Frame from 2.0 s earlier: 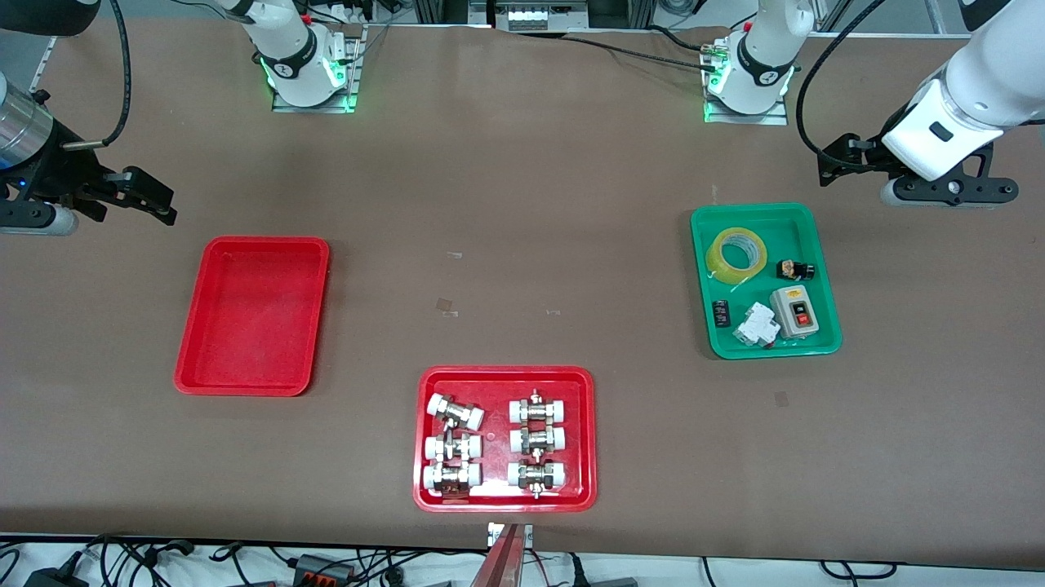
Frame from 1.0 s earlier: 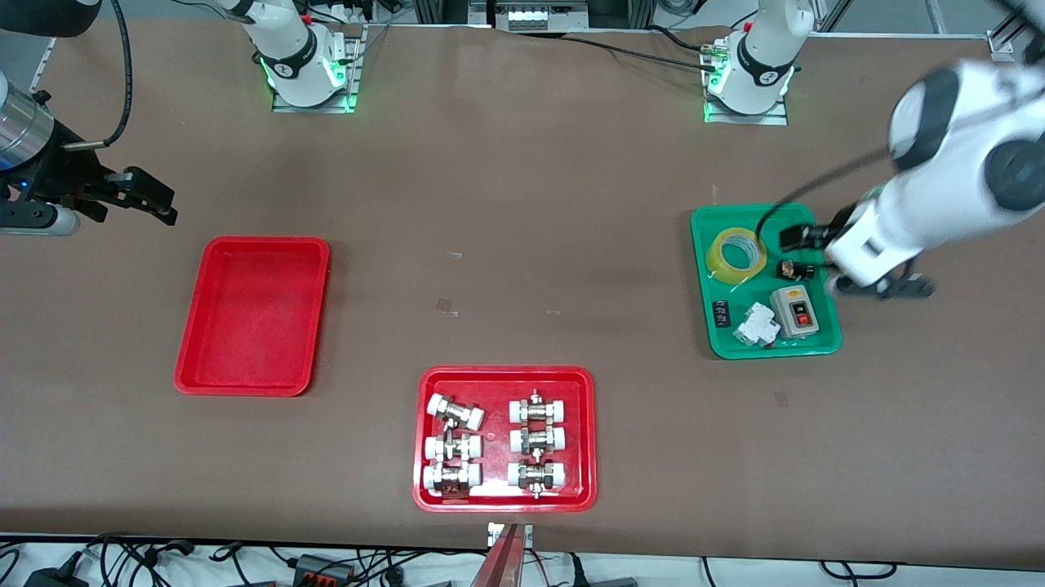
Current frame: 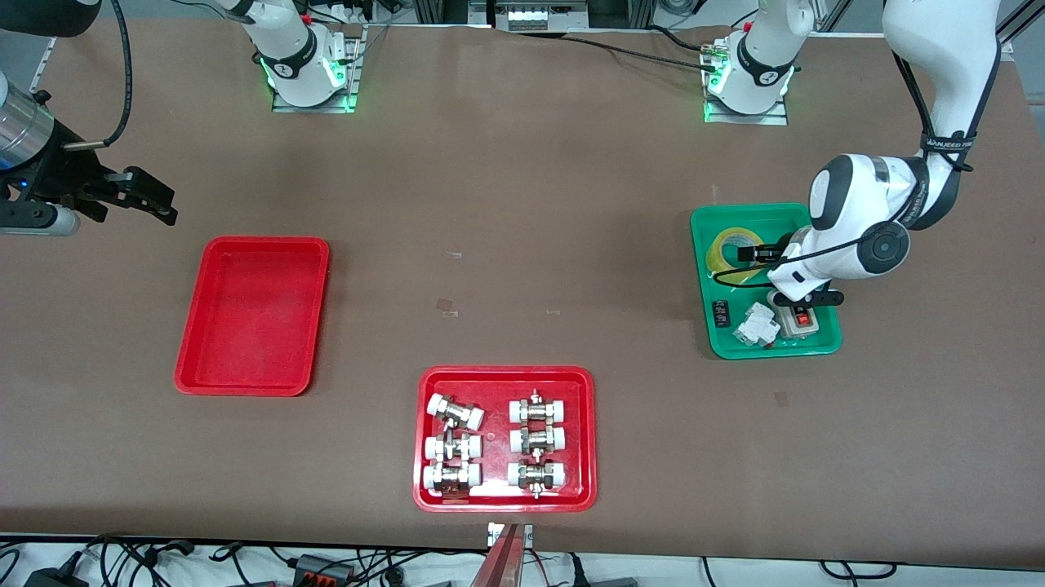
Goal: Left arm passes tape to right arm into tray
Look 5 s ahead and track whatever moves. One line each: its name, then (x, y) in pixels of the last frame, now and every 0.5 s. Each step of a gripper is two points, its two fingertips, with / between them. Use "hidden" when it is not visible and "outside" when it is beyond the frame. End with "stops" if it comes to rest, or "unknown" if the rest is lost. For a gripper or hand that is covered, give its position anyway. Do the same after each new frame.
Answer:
yellow tape roll: (736, 254) (736, 254) (736, 254) (736, 254) (736, 254) (748, 256) (782, 246) (710, 254) (551, 290) (473, 293) (458, 301)
robot's left gripper: (742, 255)/(784, 254) (739, 254)/(780, 252) (737, 249)/(778, 247) (743, 250)/(775, 249) (751, 252)/(765, 252) (764, 253)/(773, 253) (802, 241)/(813, 241) (733, 249)/(745, 250) (569, 283)/(578, 280) (488, 274)/(495, 268) (470, 286)/(477, 279)
robot's right gripper: (106, 216)/(170, 219) (106, 216)/(170, 219) (106, 216)/(171, 219) (106, 216)/(171, 219) (106, 216)/(171, 219) (106, 216)/(171, 219) (106, 216)/(171, 219) (107, 217)/(171, 220) (116, 222)/(177, 226) (165, 219)/(218, 219) (288, 258)/(323, 247)

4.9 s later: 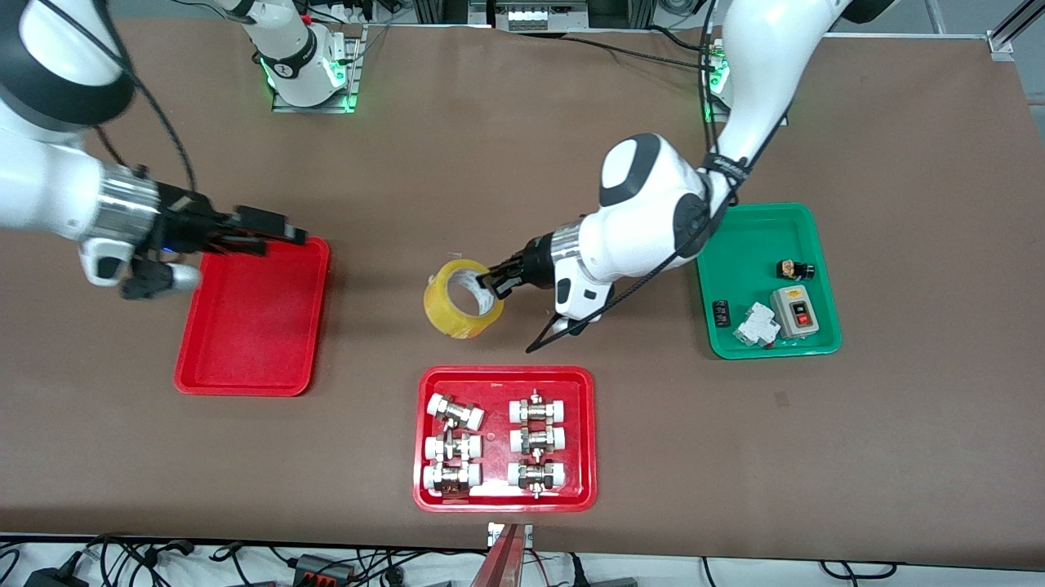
yellow tape roll: (462, 298) (434, 316) (436, 321) (436, 322) (436, 327) (407, 332) (339, 331) (274, 309) (271, 301) (264, 311) (261, 315)
robot's left gripper: (477, 282)/(484, 276) (443, 296)/(448, 289) (445, 300)/(450, 292) (445, 300)/(450, 292) (444, 303)/(450, 294) (497, 347)/(521, 315) (628, 324)/(666, 300) (744, 272)/(803, 261) (762, 248)/(822, 245) (781, 226)/(845, 223) (781, 239)/(845, 239)
robot's right gripper: (267, 249)/(303, 239) (373, 296)/(408, 282) (390, 328)/(424, 311) (404, 329)/(427, 318) (403, 332)/(425, 320) (404, 332)/(425, 321) (317, 332)/(333, 321) (243, 305)/(251, 295) (250, 299)/(257, 288) (232, 319)/(253, 295) (185, 329)/(225, 301)

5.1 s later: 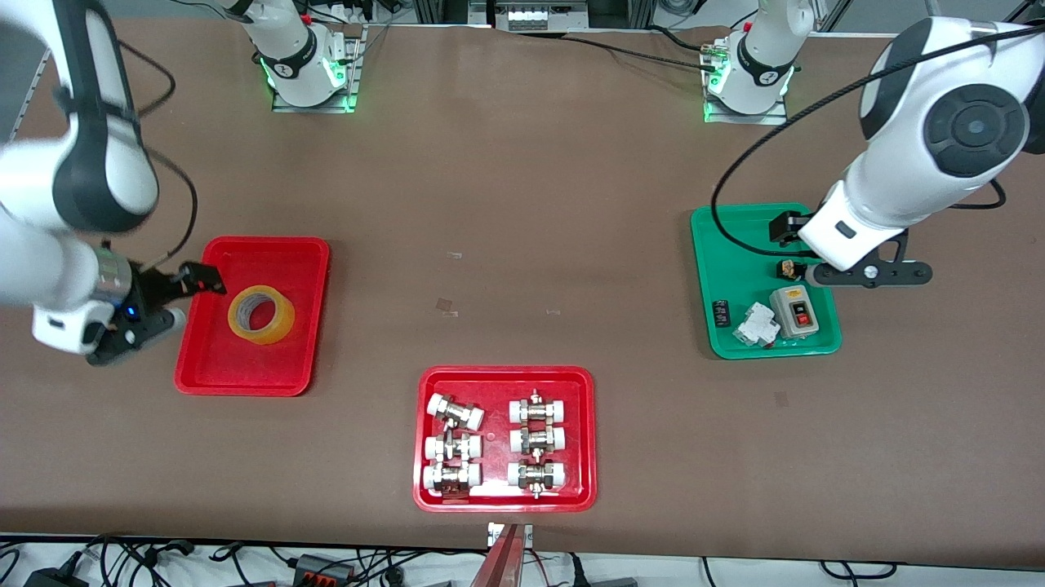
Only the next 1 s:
robot's left gripper: (783, 241)/(846, 240) (800, 234)/(866, 232) (808, 231)/(873, 230)
robot's right gripper: (173, 314)/(220, 289) (147, 231)/(207, 223) (120, 213)/(185, 209)

